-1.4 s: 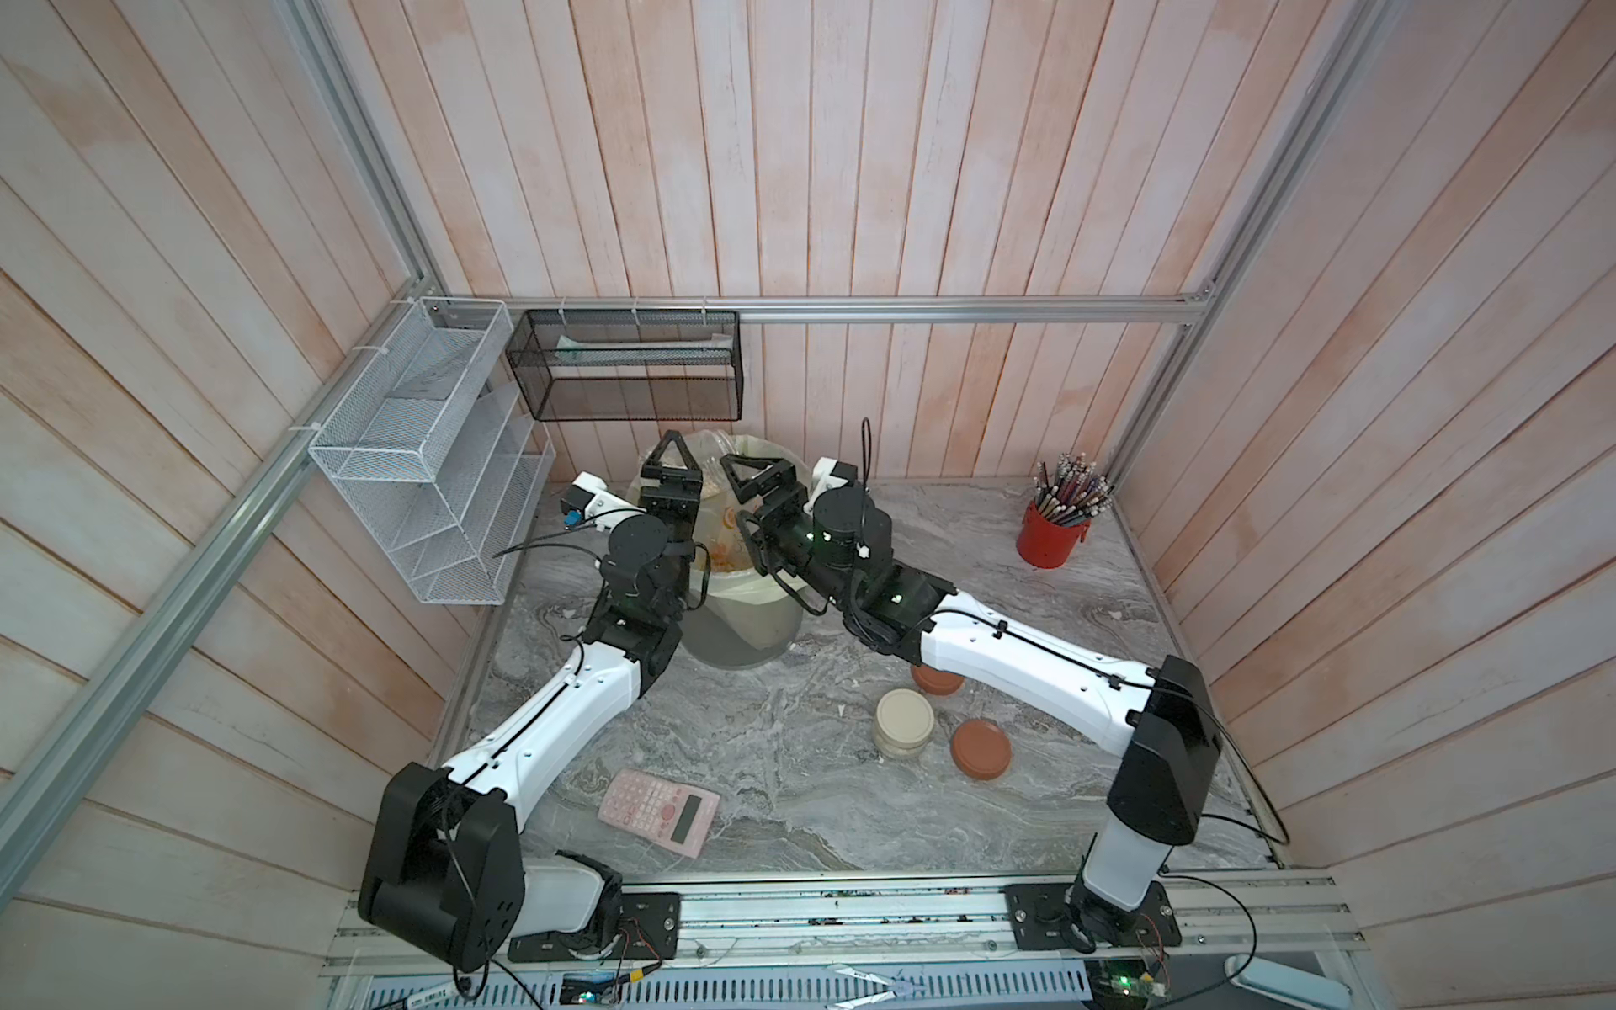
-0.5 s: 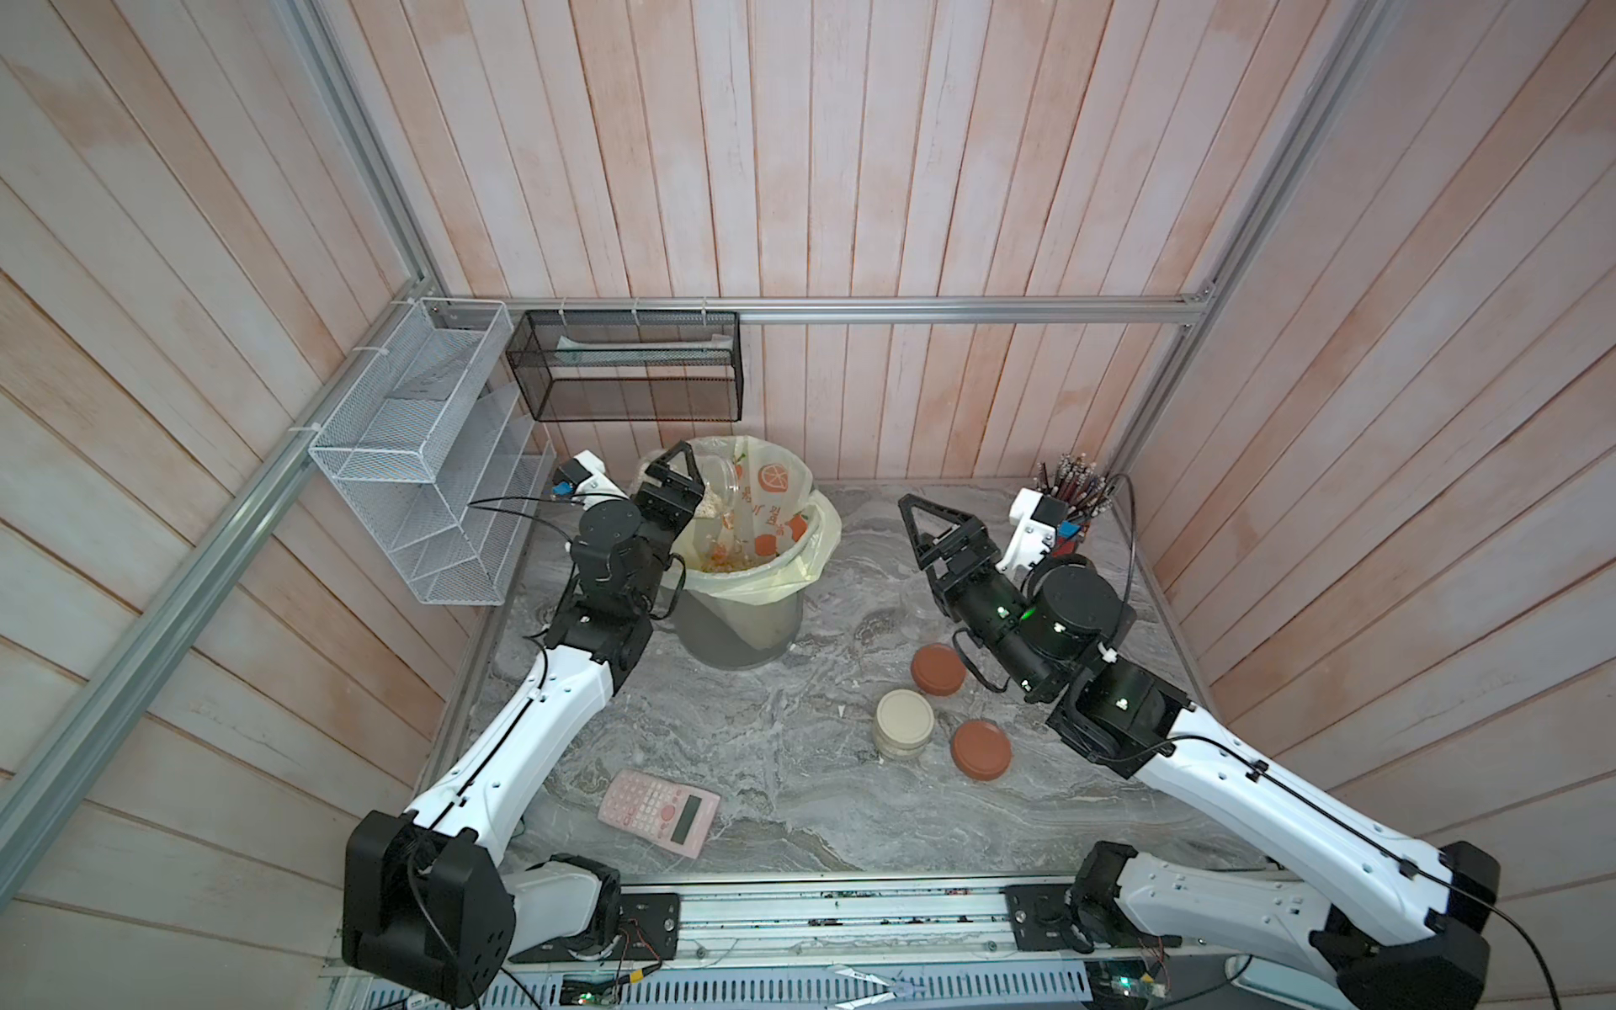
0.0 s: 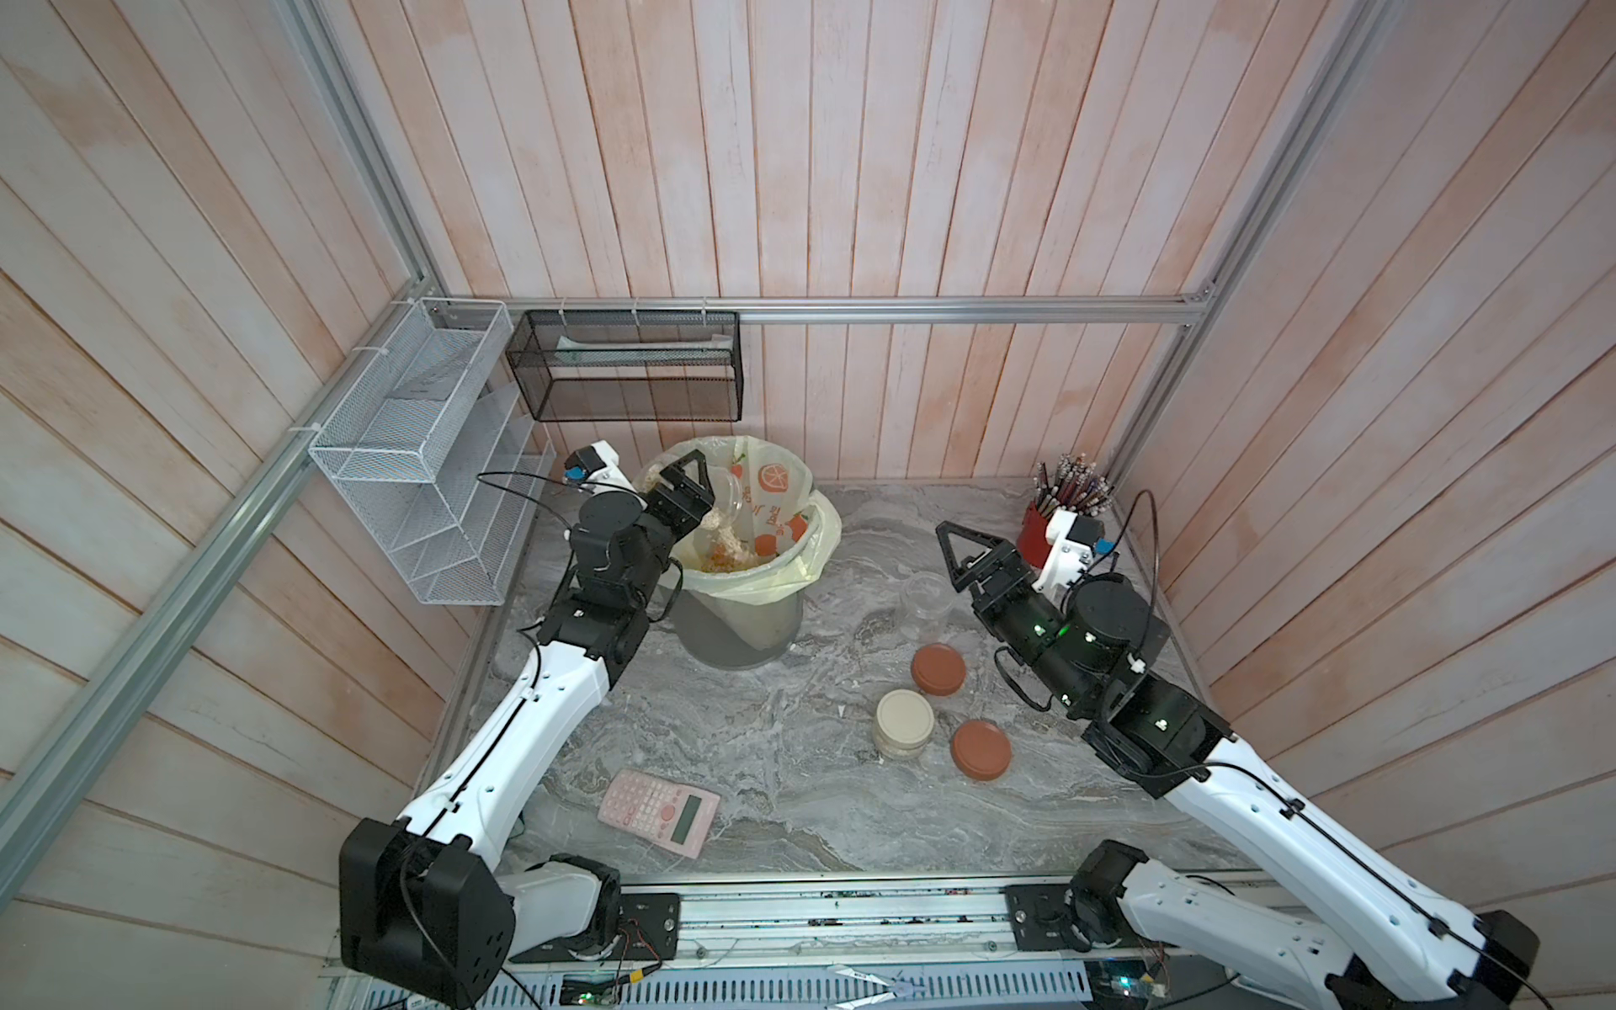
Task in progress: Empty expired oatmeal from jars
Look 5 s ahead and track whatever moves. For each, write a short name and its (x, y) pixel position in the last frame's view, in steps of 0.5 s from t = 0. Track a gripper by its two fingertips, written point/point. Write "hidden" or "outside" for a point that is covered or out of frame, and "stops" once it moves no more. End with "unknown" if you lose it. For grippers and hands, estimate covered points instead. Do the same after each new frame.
left gripper: (699, 452)/(704, 490) (711, 450)/(713, 489) (723, 448)/(721, 488) (734, 448)/(728, 488) (741, 451)/(734, 489) (754, 468)/(744, 501) (744, 480)/(736, 513) (750, 473)/(740, 508) (735, 474)/(728, 511) (733, 457)/(728, 495) (720, 459)/(717, 499)
right gripper: (939, 525)/(952, 571) (935, 539)/(953, 582) (930, 552)/(954, 594) (924, 562)/(953, 603) (914, 557)/(944, 599) (901, 550)/(931, 594) (893, 550)/(925, 598) (882, 549)/(915, 597) (875, 548)/(910, 596) (866, 542)/(899, 590) (828, 532)/(859, 582)

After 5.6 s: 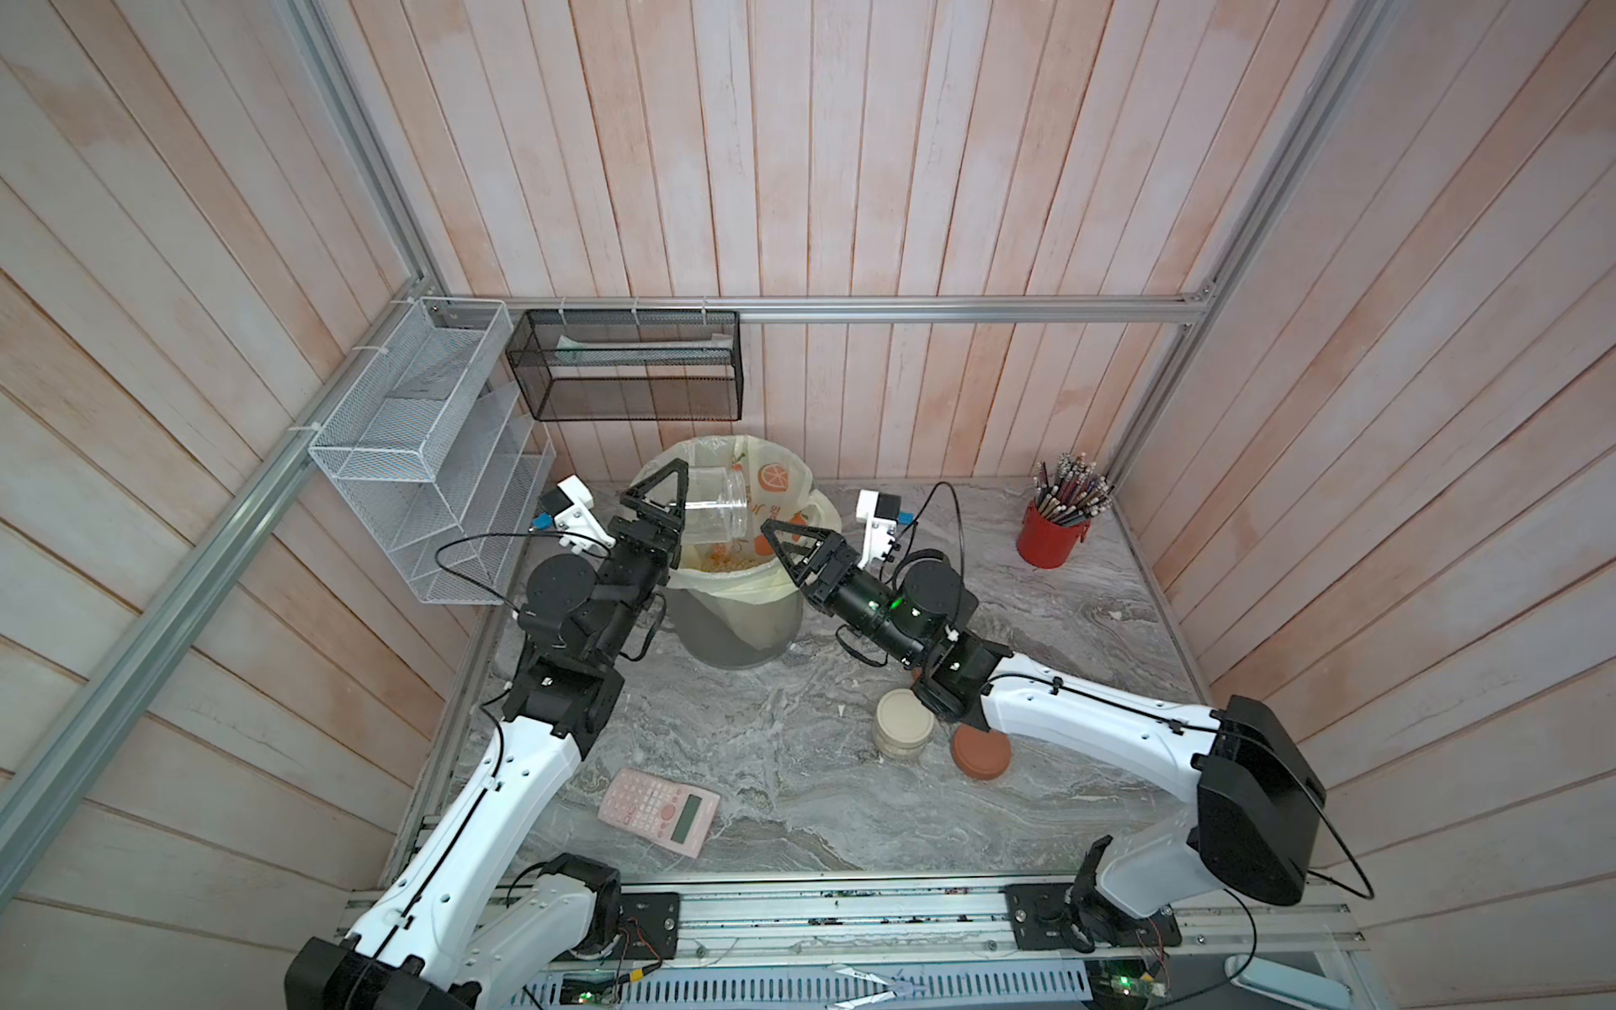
clear glass jar: (715, 505) (699, 518) (690, 522) (685, 529) (684, 534) (687, 535) (686, 536) (693, 540) (756, 564) (886, 622) (946, 651)
left gripper: (684, 462)/(687, 505) (667, 477)/(672, 520) (659, 483)/(664, 525) (656, 490)/(661, 531) (657, 496)/(661, 537) (661, 498)/(663, 542) (657, 504)/(661, 549) (656, 513)/(661, 557) (671, 528)/(672, 572) (708, 587)/(696, 622) (749, 631)/(716, 640)
right gripper: (763, 523)/(790, 576) (727, 515)/(755, 571) (712, 505)/(737, 568) (692, 499)/(717, 568) (676, 494)/(700, 565) (670, 494)/(693, 558) (667, 500)/(692, 554) (679, 507)/(703, 558) (757, 527)/(777, 581) (889, 584)/(905, 638) (942, 623)/(949, 671)

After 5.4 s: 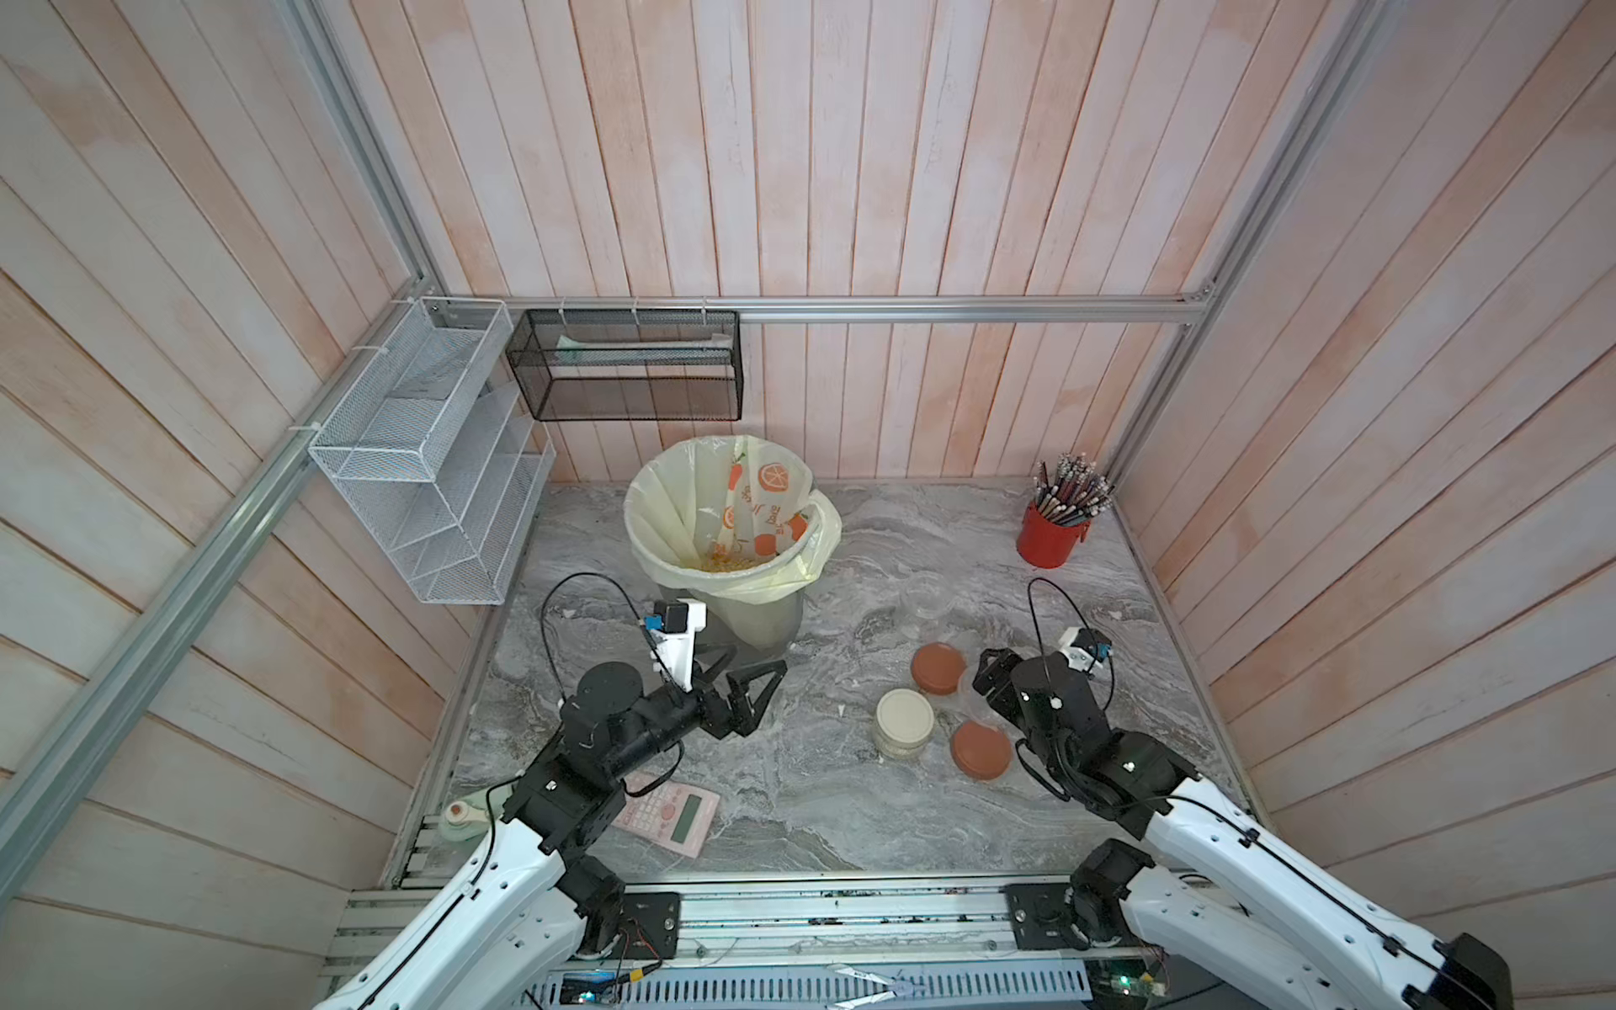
right gripper: (985, 654)/(985, 697) (980, 654)/(980, 699) (977, 659)/(980, 704) (971, 660)/(982, 706) (966, 661)/(984, 708) (958, 664)/(982, 711) (949, 669)/(976, 716) (940, 675)/(970, 720) (932, 681)/(960, 726) (919, 691)/(946, 731) (890, 701)/(911, 740)

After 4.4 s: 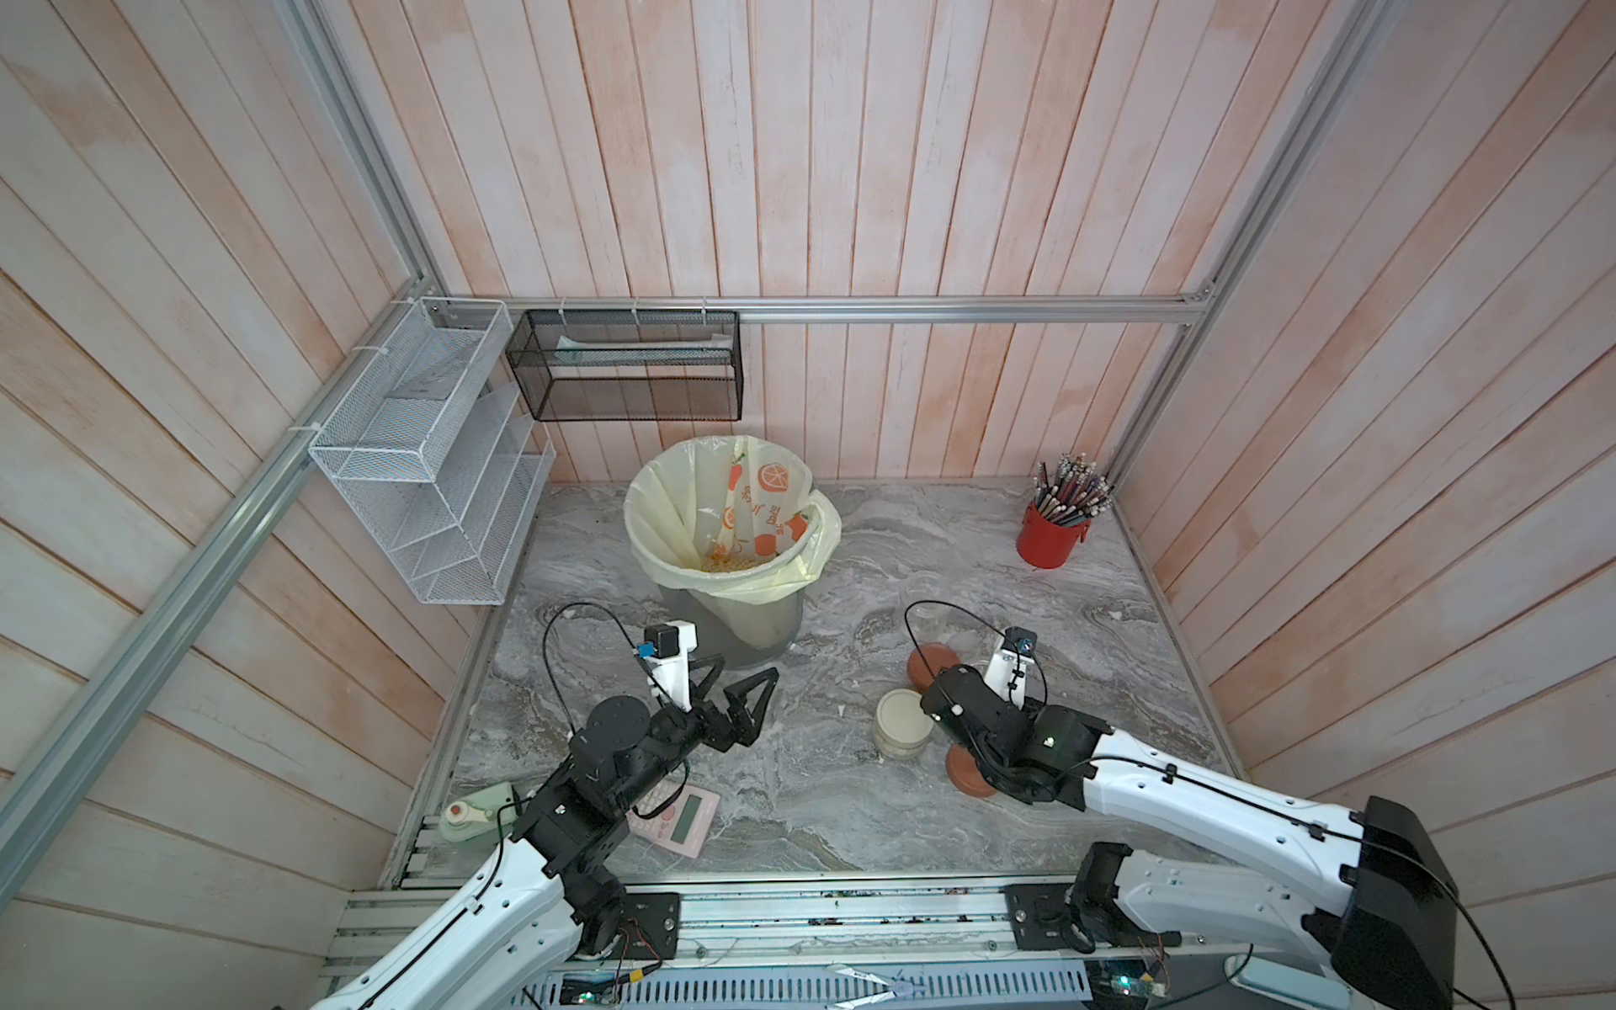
oatmeal jar with cream lid: (901, 725) (901, 725) hidden hidden (901, 725) (902, 724) (903, 724) (904, 723) (904, 706) (904, 678) (896, 654)
left gripper: (775, 672)/(722, 659) (770, 682)/(717, 674) (763, 692)/(712, 692) (758, 690)/(708, 694) (761, 692)/(711, 693) (766, 694)/(718, 689) (769, 694)/(721, 686) (771, 694)/(723, 683) (788, 699)/(738, 685) (815, 707)/(761, 691) (836, 712)/(780, 694)
right gripper: (924, 689)/(952, 730) (896, 699)/(922, 737) (864, 707)/(869, 750) (867, 704)/(869, 753) (881, 702)/(878, 755) (882, 702)/(877, 754) (884, 701)/(880, 751) (885, 700)/(883, 749) (886, 682)/(884, 725) (886, 652)/(886, 689) (881, 626)/(879, 659)

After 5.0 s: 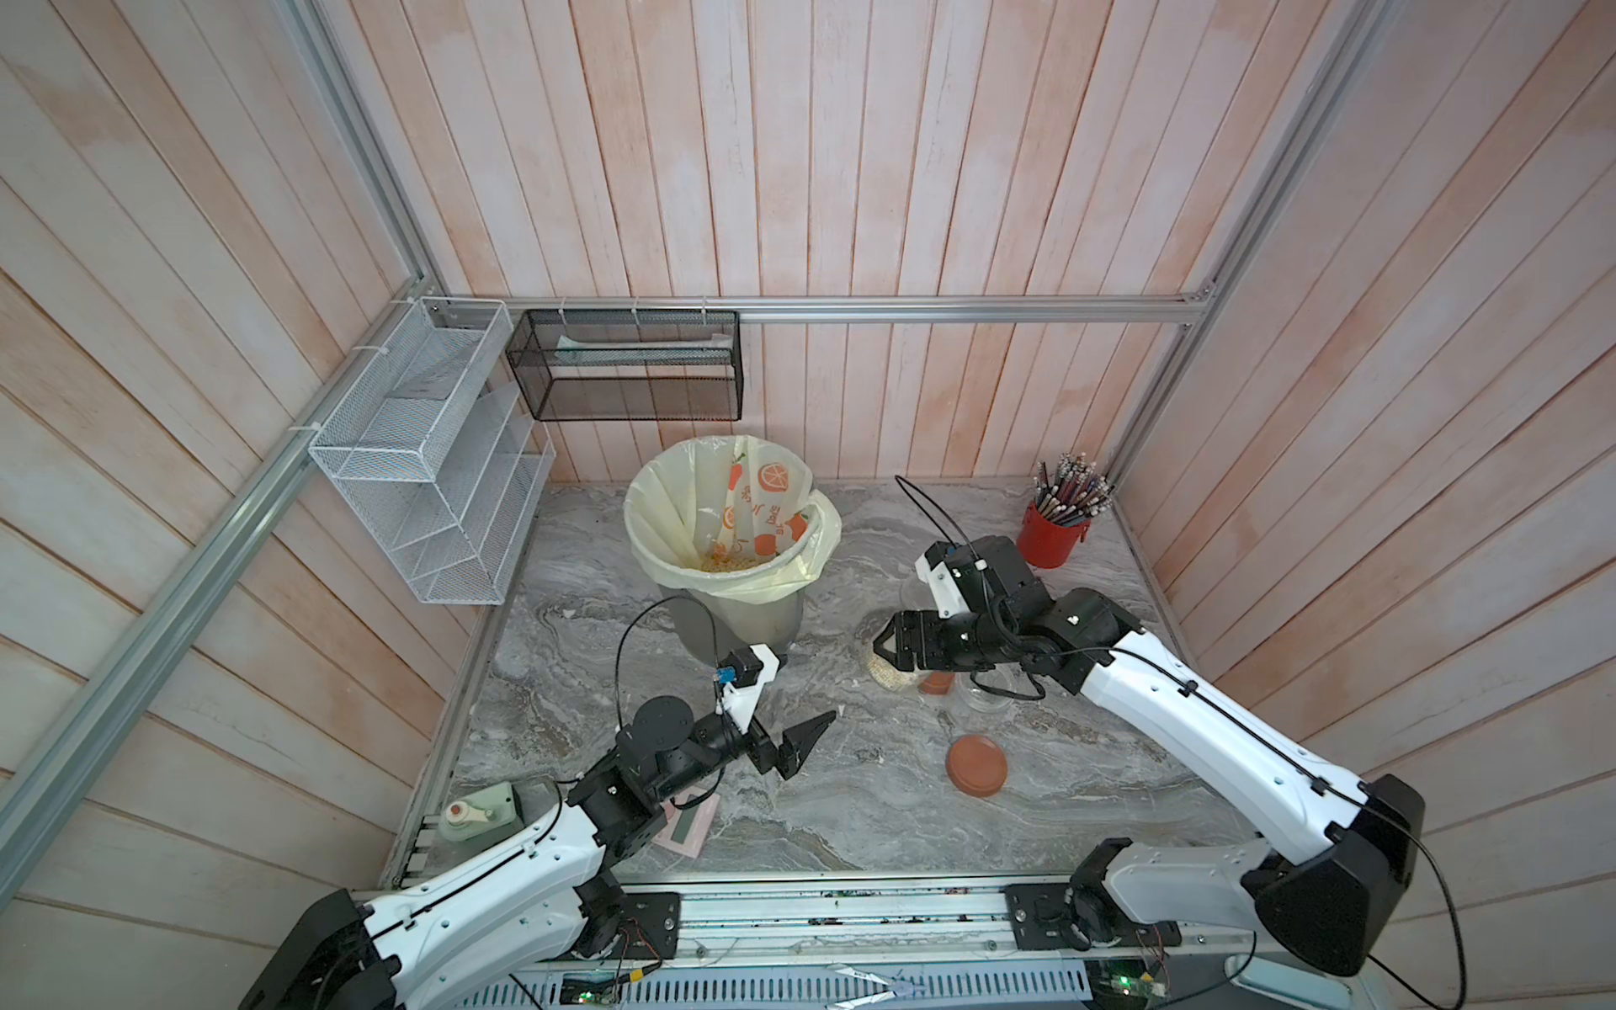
oatmeal jar with cream lid: (896, 654) (879, 644) (866, 651) stops
left gripper: (836, 712)/(780, 694) (853, 720)/(798, 687) (876, 704)/(818, 669) (884, 702)/(826, 662) (884, 702)/(826, 662) (884, 698)/(826, 657) (884, 699)/(826, 656) (882, 695)/(827, 656) (884, 689)/(831, 654) stops
right gripper: (881, 626)/(879, 659) (864, 616)/(858, 644) (853, 621)/(843, 654) stops

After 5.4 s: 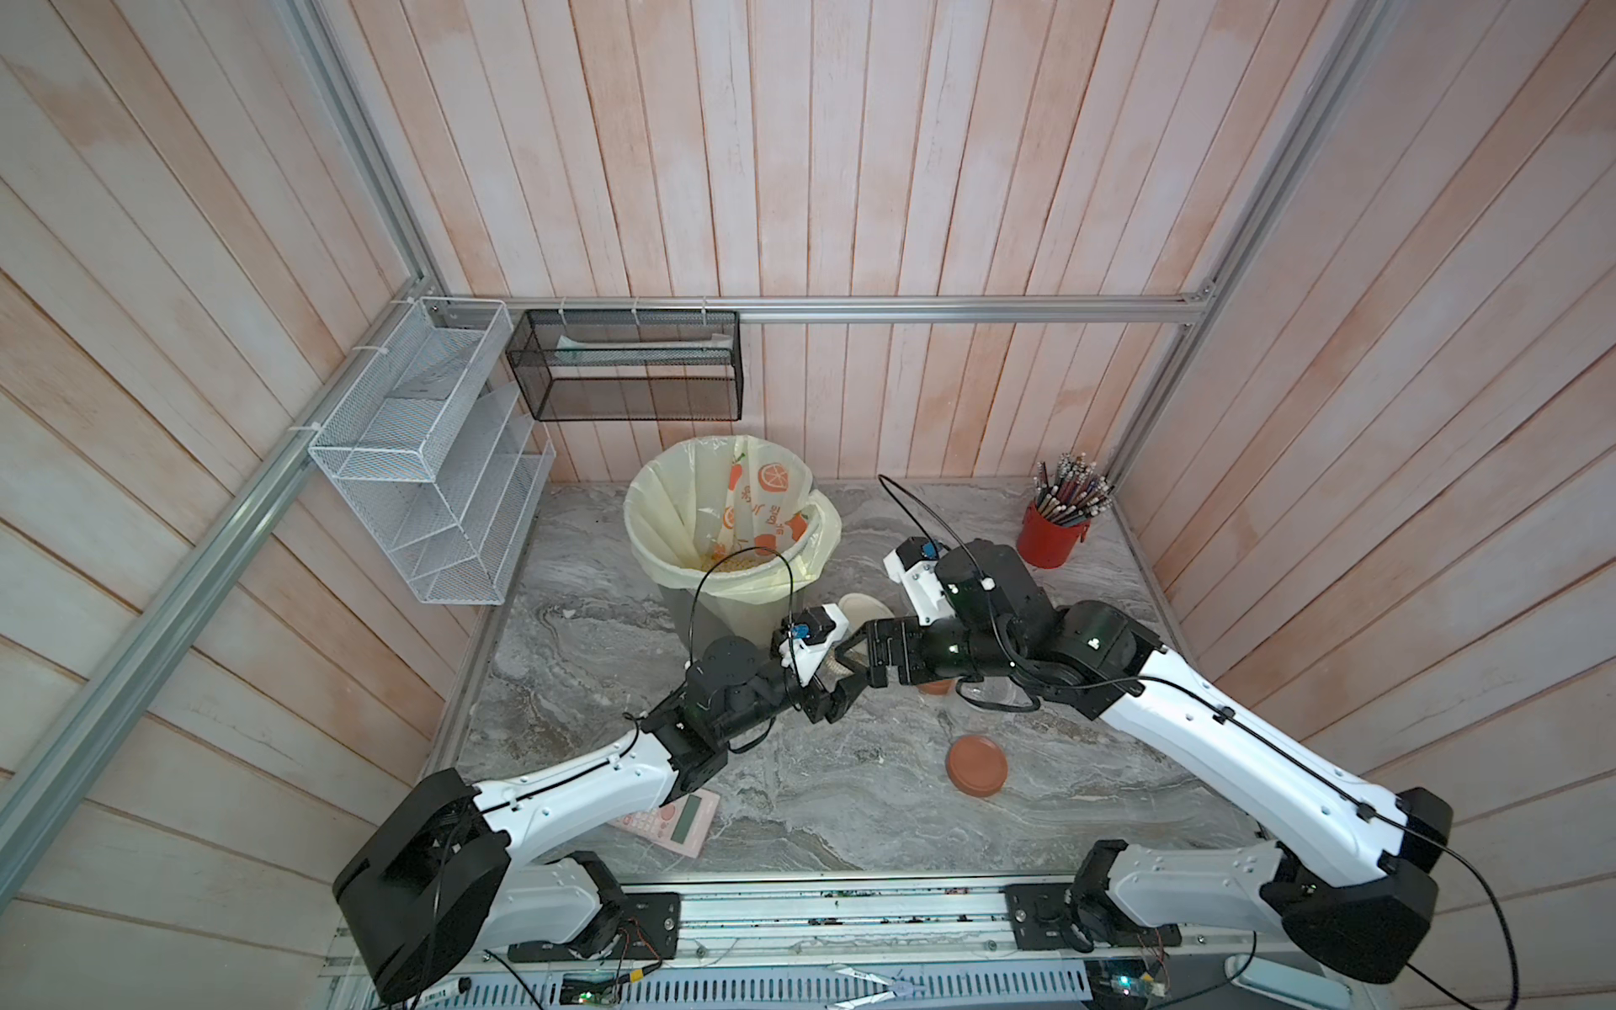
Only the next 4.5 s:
right gripper: (848, 626)/(838, 664) (881, 605)/(900, 644) (914, 583)/(962, 624) (878, 578)/(928, 615) (841, 579)/(896, 610) (824, 591)/(882, 615) (823, 605)/(883, 623) (825, 610)/(882, 624) (839, 613)/(864, 646) (861, 609)/(853, 660)

